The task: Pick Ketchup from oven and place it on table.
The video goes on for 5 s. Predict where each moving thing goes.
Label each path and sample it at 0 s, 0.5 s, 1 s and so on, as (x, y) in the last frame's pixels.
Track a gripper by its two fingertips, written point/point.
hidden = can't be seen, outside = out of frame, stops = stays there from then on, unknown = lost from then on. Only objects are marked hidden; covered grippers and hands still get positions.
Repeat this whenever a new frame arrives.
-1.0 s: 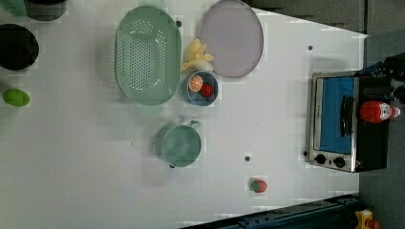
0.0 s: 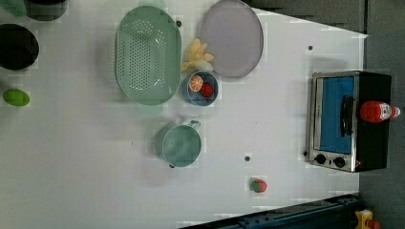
red ketchup bottle: (378, 112) (378, 112) (378, 112) (379, 112) (382, 112) (384, 112) (390, 109) (399, 101) (392, 91) (323, 106) (285, 117)
black robot gripper: outside outside outside (391, 98)/(389, 127) (390, 99)/(389, 126) (389, 100)/(388, 126) (391, 98)/(391, 121) outside outside (303, 98)/(315, 118) (285, 106)/(296, 125)

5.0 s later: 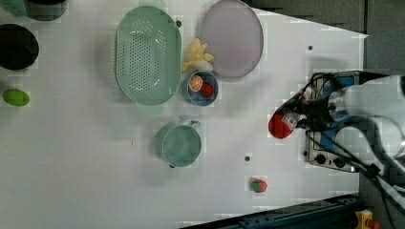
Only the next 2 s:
red ketchup bottle: (287, 117) (267, 120) (262, 119) stops
black robot gripper: (286, 106)/(297, 125) (267, 108)/(280, 128) (273, 108)/(290, 127) outside outside

